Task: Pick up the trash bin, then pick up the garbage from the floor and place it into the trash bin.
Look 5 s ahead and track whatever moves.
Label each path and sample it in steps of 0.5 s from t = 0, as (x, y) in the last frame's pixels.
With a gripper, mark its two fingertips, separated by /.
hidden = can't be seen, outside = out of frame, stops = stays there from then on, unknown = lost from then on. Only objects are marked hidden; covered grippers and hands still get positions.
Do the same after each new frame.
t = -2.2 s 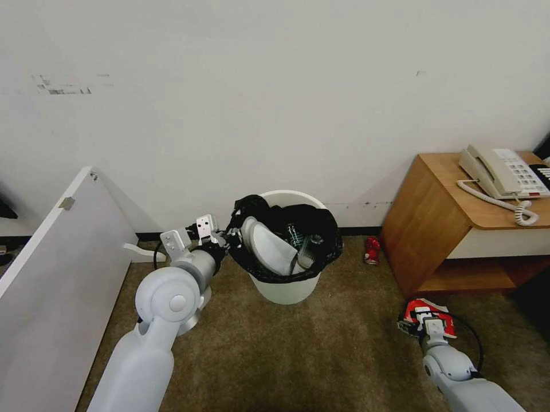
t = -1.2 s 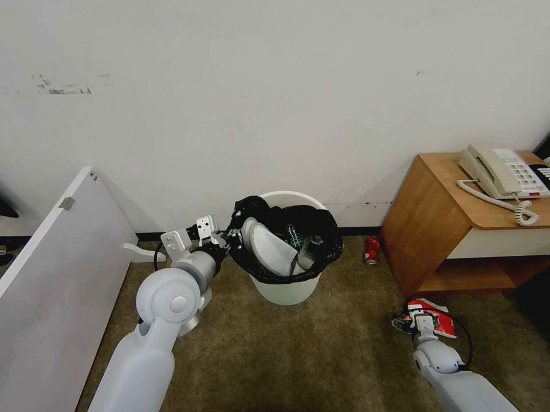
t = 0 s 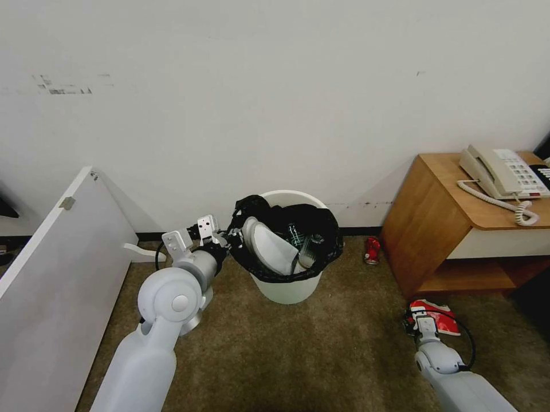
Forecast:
crumpled red and white paper packaging: (434, 318) (434, 317) (434, 315) (430, 313) (409, 310) (391, 289) (378, 247) (362, 218) (340, 209) (318, 199) (307, 207)
robot's right gripper: (425, 315)/(406, 316) (416, 315)/(415, 315) (417, 314)/(417, 314) (419, 310)/(419, 310) (404, 313)/(404, 313) (389, 294)/(389, 294) (374, 253)/(374, 253) (372, 223)/(371, 223) (360, 200)/(360, 200) (335, 214)/(335, 214) (325, 228)/(325, 229)

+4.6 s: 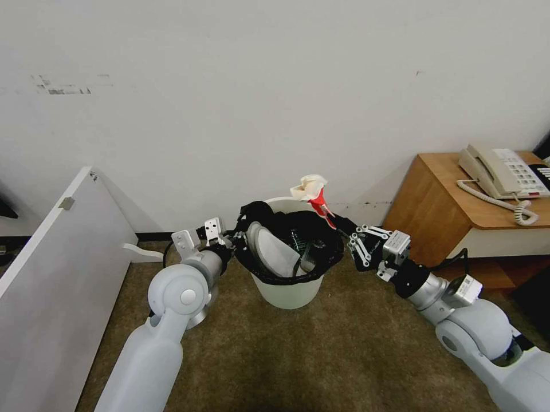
white trash bin with black liner: (288, 251) (293, 250) (299, 252) (300, 252) (298, 250) (292, 246) (277, 236) stops
crumpled red and white paper packaging: (314, 197) (306, 209) (304, 215) (297, 244) (294, 248) (289, 245) (274, 239) stops
robot's left gripper: (245, 231)/(247, 231) (251, 229)/(253, 229) (257, 231)/(258, 230) (258, 231)/(259, 230) (256, 230)/(258, 229) (248, 227)/(249, 226) (231, 217)/(232, 216) stops
robot's right gripper: (332, 217)/(332, 217) (325, 229)/(325, 229) (323, 233)/(323, 234) (328, 226)/(324, 232) (340, 214)/(317, 242) (358, 183)/(324, 217) (400, 156)/(355, 172) (407, 157)/(363, 170) (406, 159)/(362, 173) (405, 159)/(361, 173) (401, 159)/(357, 175)

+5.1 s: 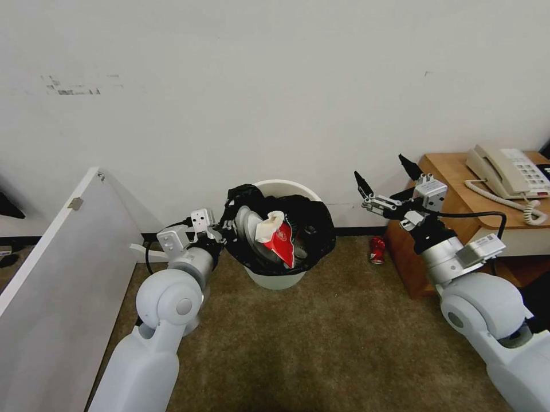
crushed red soda can: (377, 251) (379, 251) (380, 251) (381, 253) (381, 255) (382, 257) (383, 259) (384, 261) (385, 263) stops

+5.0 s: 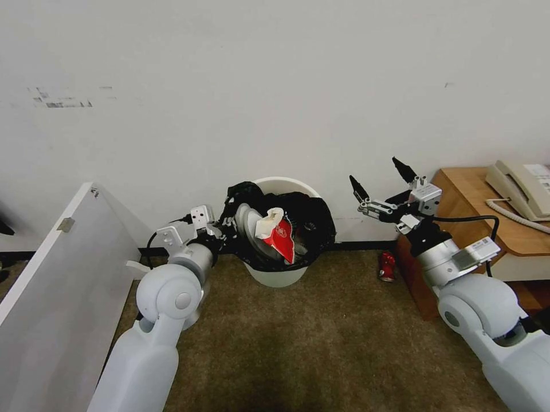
robot's right gripper: (396, 161)/(353, 178) (395, 160)/(353, 177) (392, 163)/(350, 180) (395, 162)/(354, 178) (398, 160)/(356, 176) (405, 183)/(363, 191) (412, 218)/(371, 219) (410, 244)/(373, 242) (408, 254)/(373, 250) (404, 258)/(372, 253) (407, 266)/(375, 260)

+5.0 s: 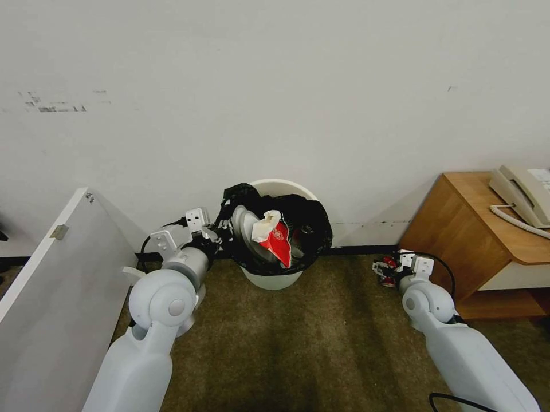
robot's right gripper: (407, 266)/(375, 260) (396, 270)/(367, 263) (393, 274)/(365, 266) (394, 273)/(367, 266) (395, 274)/(368, 266) (396, 274)/(369, 266) (400, 279)/(373, 271) (401, 282)/(374, 273) (398, 283)/(372, 275) (404, 286)/(378, 277) (397, 282)/(383, 278)

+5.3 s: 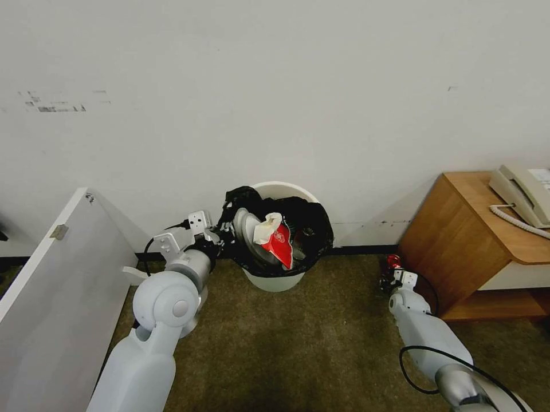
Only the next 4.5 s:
white trash bin with black liner: (277, 236) (276, 236) (276, 237) (275, 243) (272, 254) (275, 259) (279, 262) (282, 262) stops
crumpled red and white paper packaging: (274, 239) (273, 239) (274, 239) (273, 244) (271, 252) (273, 255) (278, 257) (281, 257) stops
crushed red soda can: (394, 270) (397, 269) (410, 268) (413, 258) (400, 230) (381, 205) (350, 195) (328, 202) (311, 221) (308, 226)
robot's left gripper: (231, 219)/(233, 218) (230, 218)/(232, 218) (231, 217)/(233, 217) (230, 225)/(231, 224) (227, 235)/(228, 234) (229, 239)/(230, 238) (235, 241)/(236, 240) (239, 241)/(240, 241) stops
robot's right gripper: (395, 281)/(385, 278) (401, 282)/(390, 280) (422, 289)/(410, 287) (423, 271)/(409, 271) (406, 239)/(392, 241) (394, 206)/(379, 209) (357, 192)/(342, 200) (331, 209)/(319, 221) (318, 224)/(309, 239) (316, 228)/(307, 244)

